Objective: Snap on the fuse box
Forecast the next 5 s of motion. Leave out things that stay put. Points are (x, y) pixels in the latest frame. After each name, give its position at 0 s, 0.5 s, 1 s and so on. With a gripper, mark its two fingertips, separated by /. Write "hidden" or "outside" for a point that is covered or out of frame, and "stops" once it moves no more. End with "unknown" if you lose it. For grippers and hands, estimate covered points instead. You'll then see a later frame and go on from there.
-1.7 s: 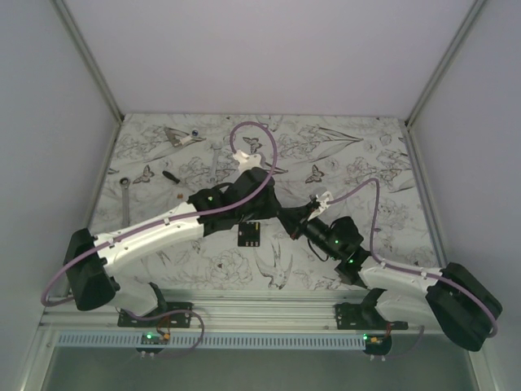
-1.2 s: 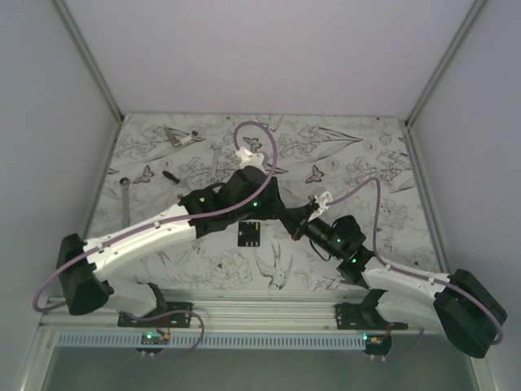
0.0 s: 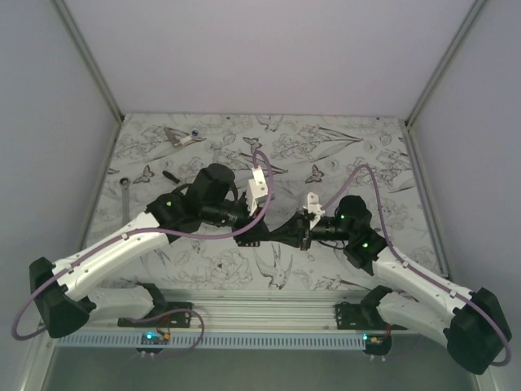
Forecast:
robot's left gripper: (268, 232)/(270, 238) (270, 235)/(270, 238) (267, 234)/(267, 235) (253, 228)/(254, 228) (256, 228)/(257, 228) (258, 229)/(258, 230) stops
robot's right gripper: (268, 236)/(268, 236) (267, 239)/(267, 239) (267, 240)/(268, 231) (280, 225)/(299, 209) (306, 211)/(334, 209) (312, 209)/(340, 209) stops

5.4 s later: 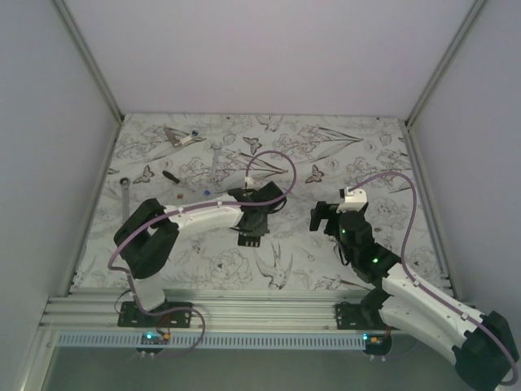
small red fuse: hidden hidden hidden hidden hidden hidden hidden hidden (236, 202) (232, 207) (228, 211)
robot's left gripper: (258, 234)/(259, 234) (258, 235)/(258, 235) (257, 236)/(258, 236) (257, 237)/(257, 237) (253, 239)/(258, 238) (250, 224)/(264, 224) (223, 216)/(240, 214) (225, 205)/(237, 203) (231, 199)/(240, 197) (228, 204)/(236, 203) (221, 213)/(231, 211)

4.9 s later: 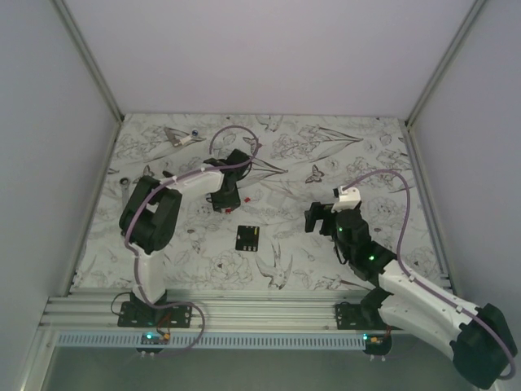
small red fuse: (228, 211) (227, 211) (227, 212) (227, 212) (227, 212) (228, 212) (226, 221) stops
robot's left gripper: (222, 211)/(232, 209) (223, 212)/(232, 211) (224, 211)/(231, 211) (226, 209)/(232, 209) (226, 209)/(234, 210) (227, 210)/(234, 211) (228, 211)/(234, 212) (219, 215)/(232, 216) (220, 222)/(230, 226) (223, 223)/(232, 226) (224, 221)/(232, 224)

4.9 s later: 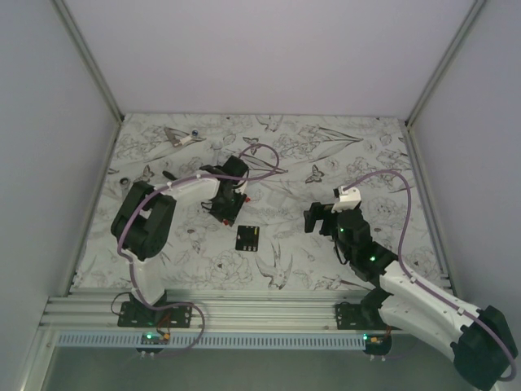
small red fuse: (225, 222) (227, 222) (228, 222) (228, 222) (229, 225) (231, 229) stops

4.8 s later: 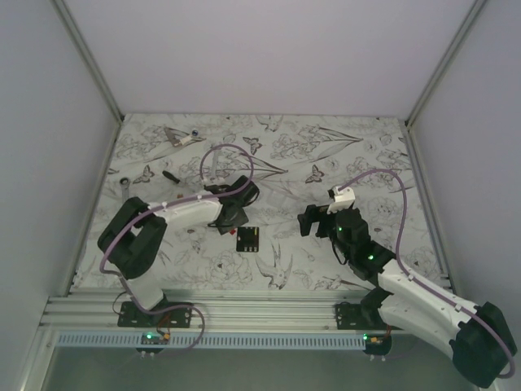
small red fuse: (232, 232) (232, 232) (233, 232) (229, 230) (226, 228) (224, 228) (224, 228) (224, 228) hidden (223, 222) (223, 222)
robot's left gripper: (228, 230)/(240, 224) (227, 230)/(238, 225) (229, 232)/(238, 227) (232, 231)/(237, 228) (220, 229)/(226, 225) (216, 226)/(228, 225) (221, 233)/(231, 233) (224, 233)/(234, 233) (229, 221)/(239, 221) (219, 218)/(229, 218) (217, 222)/(227, 222)

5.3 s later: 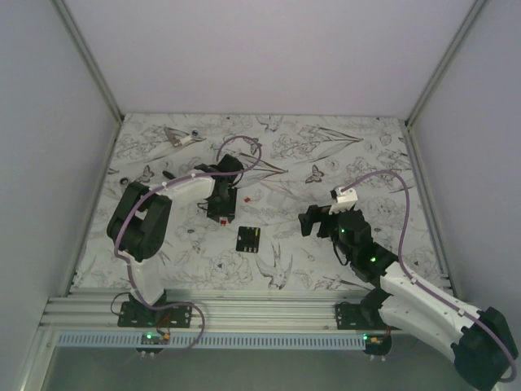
small red fuse: (223, 222) (223, 222) (223, 222) (224, 222) (225, 222) hidden hidden hidden hidden (252, 215) (260, 231)
robot's left gripper: (220, 221)/(230, 221) (220, 221)/(228, 221) (221, 221)/(228, 221) (222, 220)/(229, 220) (223, 221)/(228, 221) (228, 210)/(233, 208) (237, 206)/(243, 204) (243, 208)/(248, 206) (244, 208)/(249, 207) (236, 210)/(251, 212) (250, 225)/(257, 236)
robot's right gripper: (300, 214)/(326, 210) (300, 215)/(326, 210) (300, 215)/(326, 210) (300, 215)/(326, 210) (298, 216)/(324, 210) (275, 222)/(296, 211) (251, 225)/(263, 213) (244, 217)/(251, 208) (244, 214)/(245, 213) (251, 217)/(251, 217) (260, 234)/(260, 234)

